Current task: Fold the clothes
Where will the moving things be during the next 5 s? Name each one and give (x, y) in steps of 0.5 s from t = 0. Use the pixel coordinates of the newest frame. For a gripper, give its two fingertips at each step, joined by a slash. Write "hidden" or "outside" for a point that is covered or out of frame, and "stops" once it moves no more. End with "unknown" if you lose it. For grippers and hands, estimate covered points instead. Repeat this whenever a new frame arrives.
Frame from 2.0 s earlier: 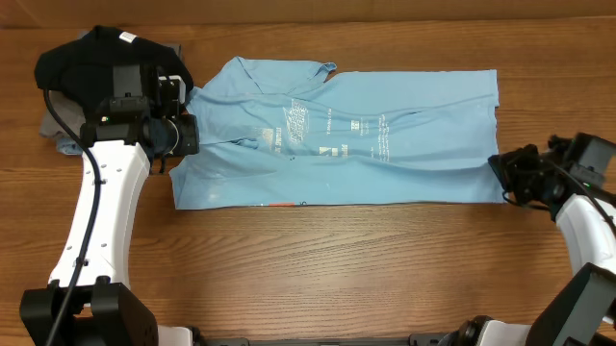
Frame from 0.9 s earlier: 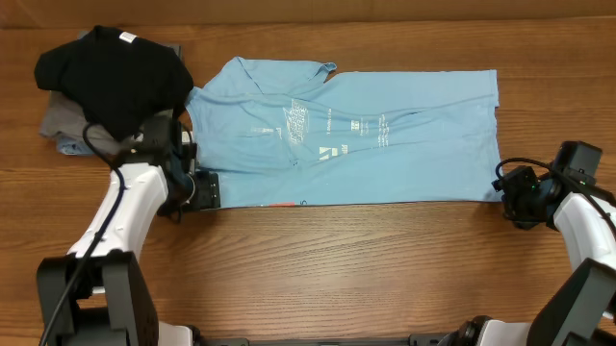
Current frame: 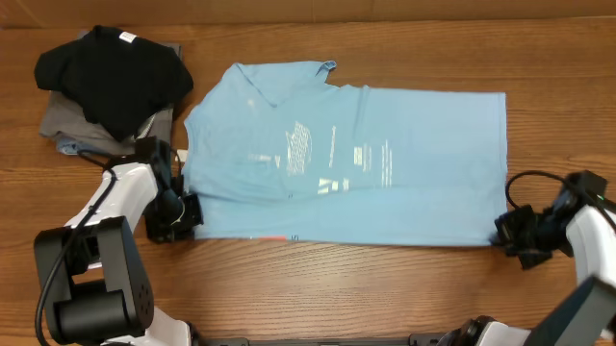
light blue t-shirt: (342, 162) (340, 174) (339, 180) stops
robot's left gripper: (191, 237)/(192, 237) (164, 247)/(203, 232) (202, 112)/(241, 110) (257, 108)/(285, 113) (260, 109)/(281, 113) (270, 109)/(271, 110) (266, 99)/(274, 100) (263, 107)/(275, 109) (267, 108)/(272, 109) (263, 105)/(275, 107) (268, 111)/(270, 111)
robot's right gripper: (492, 241)/(492, 241) (502, 218)/(515, 244) (515, 157)/(527, 177) (472, 152)/(486, 170) (473, 165)/(487, 181) (478, 158)/(493, 174) (502, 118)/(517, 132) (491, 134)/(506, 149) (491, 133)/(506, 148) (495, 123)/(511, 139) (493, 125)/(510, 142)

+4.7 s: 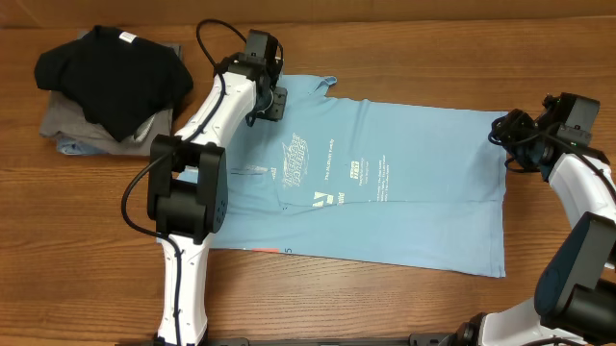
light blue t-shirt: (339, 180) (339, 180) (339, 180) (339, 180) (339, 180) (339, 180) (339, 181) (339, 181) (340, 182) (335, 191) (329, 202)
robot's left gripper: (262, 108)/(275, 111) (263, 110)/(275, 112) (268, 110)/(270, 111) (267, 108)/(271, 109) (267, 109)/(267, 109) (260, 80)/(260, 80) (254, 94)/(254, 94) (252, 97)/(252, 97) (248, 102)/(248, 102) (212, 115)/(212, 115) (209, 168)/(209, 168)
robot's right gripper: (494, 124)/(511, 140) (493, 126)/(510, 142) (492, 128)/(509, 144) (492, 128)/(509, 144) (492, 128)/(509, 145) (496, 119)/(512, 133) (502, 104)/(516, 117) (498, 110)/(506, 117) (502, 123)/(502, 123) (511, 152)/(512, 152) (510, 199)/(511, 199)

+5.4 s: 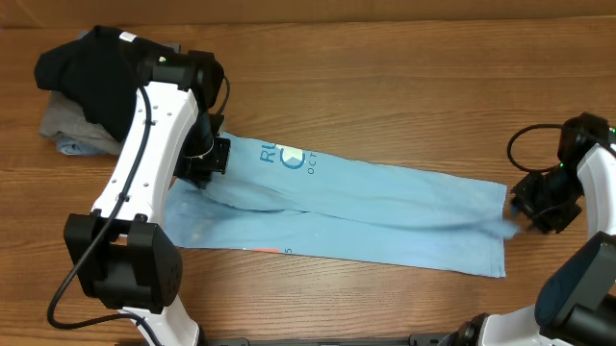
light blue t-shirt: (329, 209) (329, 209) (328, 208) (330, 201) (332, 198) (335, 197) (338, 197) (333, 197) (325, 197) stops
robot's left gripper: (202, 186)/(205, 187) (193, 178)/(216, 180) (195, 173)/(218, 175) (195, 173)/(215, 174) (178, 174)/(198, 174) (181, 175)/(201, 174) stops
robot's right gripper: (514, 217)/(527, 228) (512, 198)/(544, 231) (483, 217)/(502, 238) (495, 208)/(496, 208) (505, 177)/(505, 177) (435, 172)/(436, 172) (490, 179)/(491, 179) (464, 185)/(466, 186) (431, 174)/(456, 187) (437, 183)/(460, 198) (408, 176)/(426, 186)

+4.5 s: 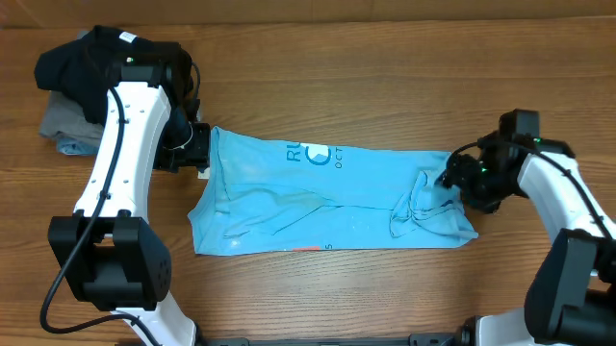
robot's right gripper: (437, 183)/(460, 198) (408, 176)/(426, 186) (407, 189)/(427, 195) (407, 181)/(432, 186) (411, 173)/(412, 173) (394, 170)/(421, 177) (436, 191)/(457, 200) (425, 213)/(426, 213) (391, 220)/(408, 224) (406, 173)/(426, 179) (411, 180)/(421, 183)

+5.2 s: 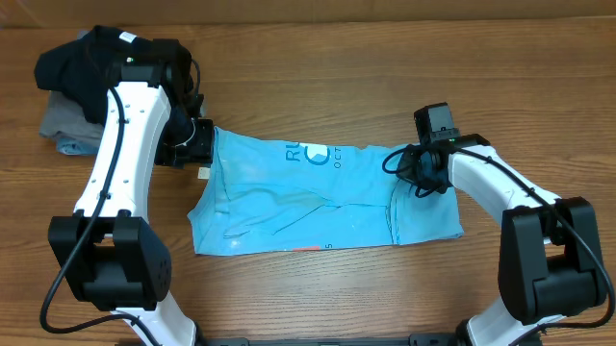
robot's left gripper: (185, 166)/(210, 165) (185, 166)/(210, 165) (185, 168)/(209, 167) (185, 167)/(210, 166) (185, 166)/(210, 165) (185, 165)/(210, 164) (185, 165)/(210, 164) (185, 165)/(211, 164) (184, 165)/(212, 164) (174, 153)/(209, 152) (162, 145)/(203, 144)
robot's right gripper: (411, 175)/(412, 175) (409, 169)/(409, 169) (404, 156)/(415, 161) (439, 203)/(457, 210) (430, 226)/(449, 235) (438, 229)/(445, 233) (450, 231)/(450, 231) (472, 233)/(476, 234) (462, 186)/(488, 209) (447, 199)/(468, 217) (442, 208)/(442, 208)

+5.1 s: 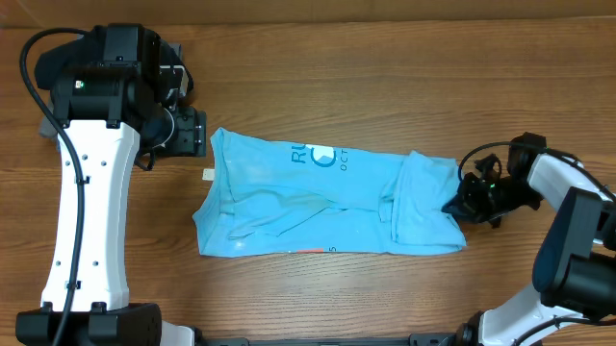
light blue t-shirt: (327, 200) (353, 200) (366, 200) (362, 200) (362, 200) (357, 202) (329, 208) (296, 199) (315, 203) stops
robot's left gripper: (162, 145)/(203, 144) (162, 143)/(203, 142) (161, 144)/(203, 143) (176, 152)/(218, 149) (268, 198)/(299, 200) (292, 207)/(309, 207) (245, 209)/(246, 209) (278, 164)/(278, 164) (335, 204)/(353, 212) (274, 159)/(309, 167) (288, 185)/(317, 186)
robot's right gripper: (447, 212)/(448, 212) (492, 178)/(492, 178) (418, 192)/(438, 194) (420, 189)/(443, 194) (408, 186)/(432, 192) (409, 185)/(433, 192) (418, 184)/(441, 191) (429, 179)/(453, 189) (432, 177)/(461, 190) (425, 180)/(456, 194) (415, 182)/(445, 195)

